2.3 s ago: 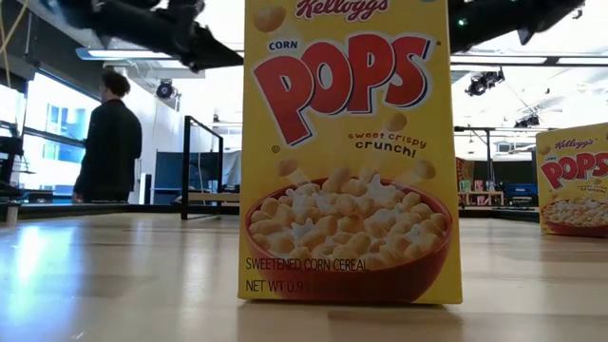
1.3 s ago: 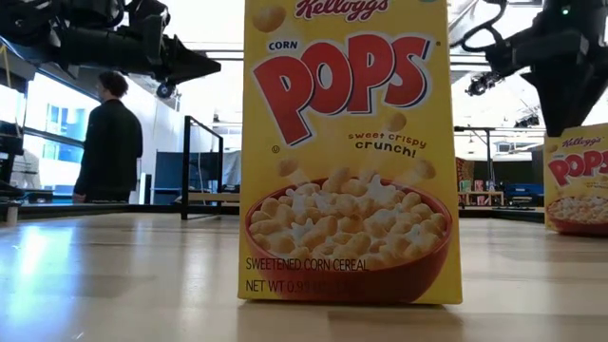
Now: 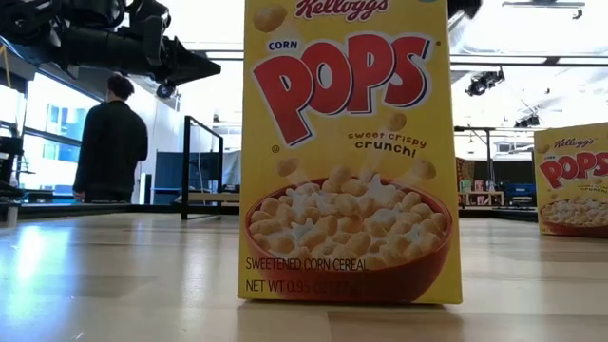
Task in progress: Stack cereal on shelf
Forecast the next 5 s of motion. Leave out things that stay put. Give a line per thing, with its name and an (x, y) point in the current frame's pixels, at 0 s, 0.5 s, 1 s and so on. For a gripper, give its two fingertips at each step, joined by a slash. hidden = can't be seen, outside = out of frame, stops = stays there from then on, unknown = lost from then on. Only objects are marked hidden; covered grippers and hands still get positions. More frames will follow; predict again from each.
robot's right gripper: (332, 106)/(338, 117) (306, 155)/(310, 160) (309, 173)/(310, 175) (328, 125)/(327, 127) (350, 149)/(349, 150) (348, 154)/(348, 155) (350, 156)/(351, 156) (346, 144)/(347, 143) (374, 137)/(374, 138) (368, 153)/(368, 153) (371, 121)/(371, 121)

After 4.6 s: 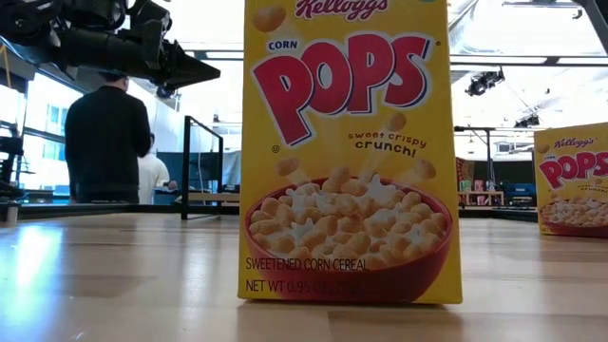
robot's right gripper: (367, 153)/(367, 153) (365, 124)/(365, 124) (433, 108)/(434, 109) (552, 124)/(564, 134) (575, 168)/(589, 170) (553, 159)/(559, 163) (415, 87)/(417, 96) (328, 129)/(327, 131) (310, 153)/(310, 152) (306, 160)/(308, 158) (298, 135)/(300, 133)

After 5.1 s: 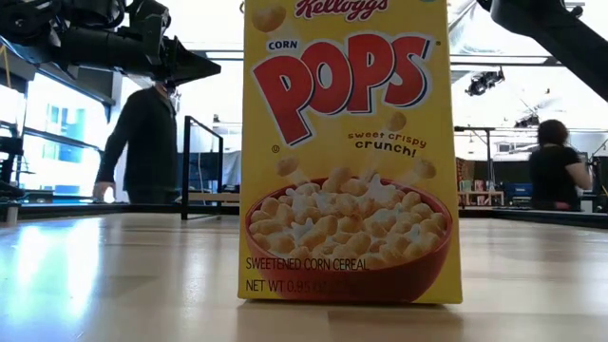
robot's left gripper: (222, 69)/(222, 69) (222, 69)/(222, 69) (222, 69)/(222, 69) (222, 70)/(222, 70) (222, 70)/(222, 70) (222, 70)/(222, 70) (222, 70)/(222, 70) (221, 71)/(221, 71) (253, 62)/(252, 60) (295, 98)/(288, 73) (314, 127)/(314, 112)
robot's right gripper: (291, 125)/(293, 125) (275, 140)/(275, 140) (281, 147)/(281, 147) (290, 133)/(290, 133) (293, 180)/(293, 180) (292, 181)/(292, 181) (293, 178)/(293, 178) (292, 134)/(292, 134) (342, 103)/(342, 103) (356, 103)/(356, 103) (357, 105)/(357, 105)

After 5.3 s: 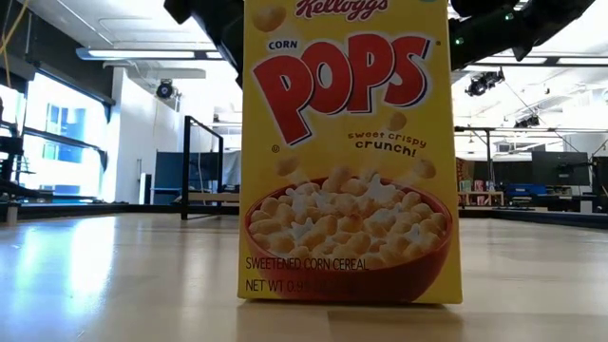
robot's left gripper: (315, 134)/(315, 123) (312, 134)/(310, 128) (281, 97)/(278, 92) (248, 121)/(247, 121) (255, 132)/(255, 133) (255, 135)/(255, 138) (255, 123)/(256, 126) (241, 130)/(240, 133) (243, 130)/(243, 131) (240, 128)/(240, 128) (236, 138)/(236, 138)

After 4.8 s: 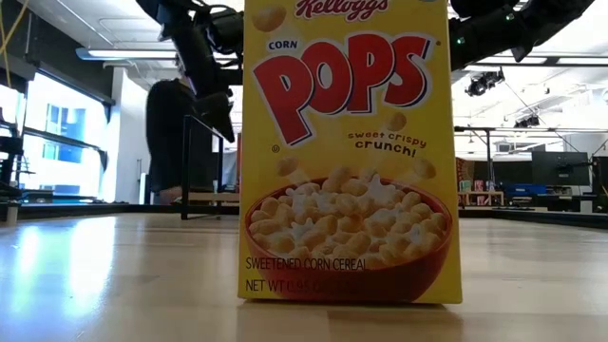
yellow Corn Pops box: (348, 143) (348, 143) (348, 143) (348, 141) (348, 140) (325, 120) (286, 90) (288, 116) (300, 157) stops
robot's left gripper: (234, 139)/(234, 140) (243, 122)/(243, 122) (259, 88)/(259, 88) (251, 96)/(251, 96) (250, 95)/(250, 95) (245, 101)/(245, 100) (235, 106)/(235, 105) (227, 107)/(227, 106) (229, 99)/(229, 98) stops
robot's right gripper: (356, 105)/(356, 105) (356, 105)/(356, 105) (351, 94)/(351, 103) outside/(346, 63) (331, 30)/(326, 110) (337, 91)/(340, 117) (277, 47)/(281, 58) (289, 115)/(291, 115) (295, 151)/(298, 150) (296, 152)/(301, 151) (291, 127)/(297, 125)

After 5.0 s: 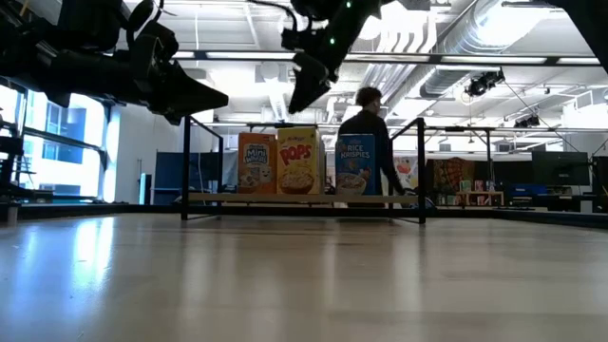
robot's right gripper: (291, 127)/(297, 125) (300, 155)/(301, 155) (295, 137)/(295, 137) (295, 131)/(295, 131) (342, 101)/(342, 101) (468, 61)/(467, 87) outside outside outside outside outside

